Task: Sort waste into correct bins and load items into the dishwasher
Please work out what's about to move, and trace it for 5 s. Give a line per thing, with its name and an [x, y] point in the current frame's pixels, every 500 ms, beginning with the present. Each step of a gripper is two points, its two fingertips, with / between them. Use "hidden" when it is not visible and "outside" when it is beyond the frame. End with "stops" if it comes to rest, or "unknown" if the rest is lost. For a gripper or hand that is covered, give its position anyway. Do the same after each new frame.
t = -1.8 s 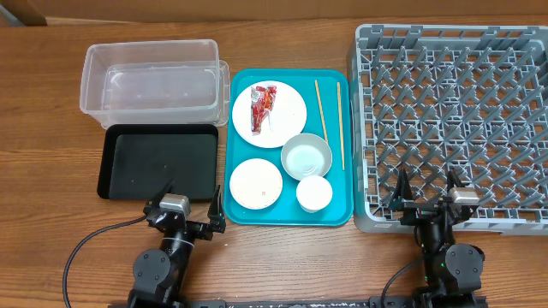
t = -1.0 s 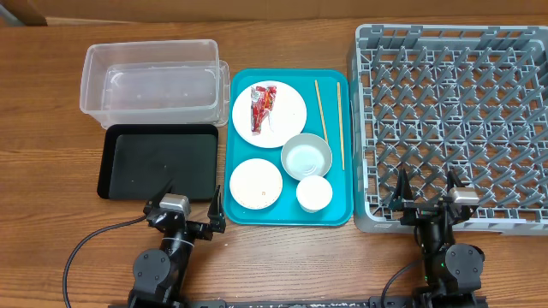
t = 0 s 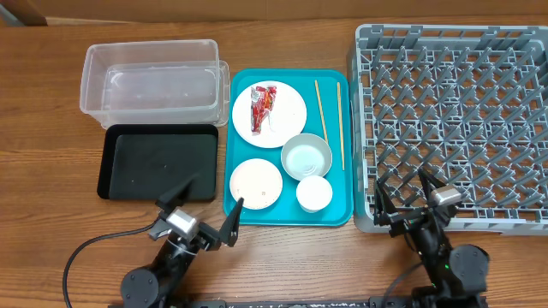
white cup: [314, 194] [314, 194] [314, 194] [314, 194] [317, 186] [323, 166] [330, 145] [331, 151] [329, 153] [331, 153] [337, 147]
robot's left gripper: [198, 172]/[240, 196] [202, 160]/[244, 188] [270, 144]/[290, 156] [273, 198]/[302, 203] [292, 193]/[308, 198] [298, 192]/[298, 193] [304, 139]/[304, 139] [310, 139]/[310, 139] stops
robot's right gripper: [376, 181]/[419, 169] [394, 187]/[442, 173] [369, 166]/[409, 162] [403, 140]/[443, 159] [403, 144]/[443, 164] [403, 146]/[442, 167] [374, 149]/[404, 146] [353, 179]/[357, 150] [345, 177]/[351, 153] [339, 178]/[347, 156] [336, 176]/[343, 158]

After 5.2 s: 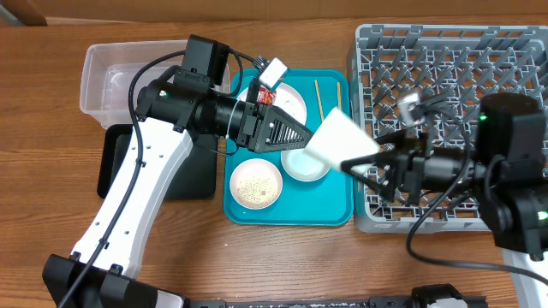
white cup: [341, 143] [406, 170] [398, 180] [390, 190] [384, 198] stops
pale pink bowl: [256, 183] [256, 183] [256, 183] [256, 183] [256, 183] [254, 185] [247, 182] [233, 174] [219, 165] stops
white rice: [255, 187] [255, 187] [255, 187] [255, 187] [255, 187] hidden hidden hidden hidden [192, 175] [194, 174]
robot's left gripper: [314, 138]/[312, 140] [298, 144]/[312, 146] [293, 145]/[309, 147] [284, 154]/[302, 155] [268, 188]/[287, 193] [272, 189]/[284, 191] [272, 198]/[272, 198] [256, 176]/[256, 176] [216, 149]/[216, 149] [211, 143]/[211, 143] [206, 148]/[206, 148]
robot's right gripper: [345, 165]/[354, 150] [403, 180]/[426, 193] [392, 197]/[419, 211] [387, 167]/[423, 185] [409, 125]/[447, 139] [407, 129]/[445, 143] stops

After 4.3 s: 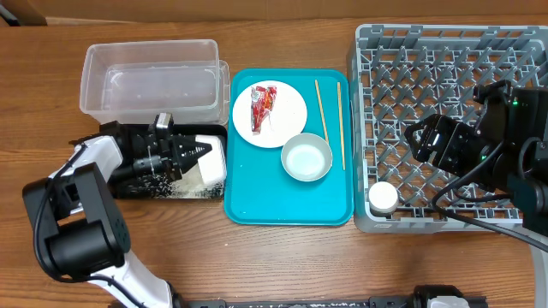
pale pink bowl: [211, 160] [214, 162] [217, 164] [221, 166] [250, 186] [263, 192] stops
red wrapper: [262, 107] [262, 107] [262, 107] [262, 107] [262, 107] [262, 107] [262, 107] [263, 94] hidden hidden hidden
robot's left gripper: [212, 147]/[212, 147] [206, 143]/[206, 143] [201, 149]/[201, 148] [249, 168]/[249, 168] [274, 187]/[275, 187] [269, 142]/[299, 149] [237, 119]/[260, 120] [251, 135]/[251, 135] [209, 93]/[210, 93] [176, 93]/[204, 86] [258, 72]/[285, 78]

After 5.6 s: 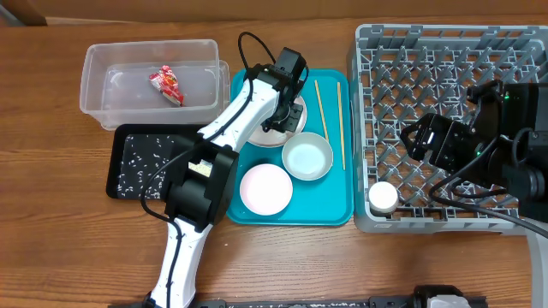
crumpled white napkin: [286, 120] [216, 105] [174, 96] hidden hidden [146, 103] stops
robot's left gripper: [281, 126]/[281, 126] [211, 64]/[212, 65] [162, 80]/[193, 77] [156, 96]/[188, 94] [201, 135]/[235, 138] [223, 182]/[252, 185] [230, 193]/[253, 195] [184, 194]/[236, 194] [148, 206]/[205, 205] [124, 172]/[180, 163] [136, 170]/[189, 173]
robot's right gripper: [402, 135]/[443, 152] [402, 136]/[443, 151] [401, 138]/[444, 154] [401, 136]/[444, 152] [393, 147]/[430, 161] [392, 138]/[433, 153] stops

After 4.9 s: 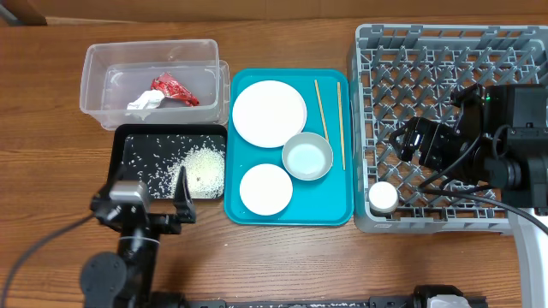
pale pink bowl: [265, 189] [265, 189] [265, 189] [265, 189] [265, 189] [265, 189] [268, 190] [277, 183] [319, 143] [418, 101] [445, 96]
robot's left gripper: [127, 166]/[182, 167] [166, 180]/[211, 187] stops
robot's right gripper: [391, 139]/[434, 154] [391, 139]/[434, 154] [391, 139]/[434, 154] [390, 130]/[431, 147] [319, 178]/[357, 176] [284, 195]/[315, 201] [291, 197]/[307, 203] [304, 189]/[304, 189] [356, 147]/[356, 147] [457, 120]/[457, 120] [493, 123]/[493, 123]

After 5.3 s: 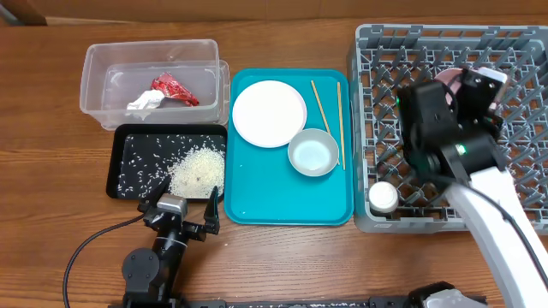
pale pink bowl: [461, 92] [464, 102] hidden [473, 120] [477, 123] [472, 123] [474, 119] [467, 123] [468, 120] [465, 122] [454, 128]
robot's right gripper: [492, 116]/[492, 116] [497, 132]/[497, 132] [481, 136]/[481, 136] [490, 131]/[490, 131] [496, 133]/[496, 133] [489, 137]/[489, 137] [492, 126]/[492, 126] [481, 128]/[481, 128] [486, 123]/[486, 123] [479, 128]/[479, 128] [441, 141]/[453, 139]

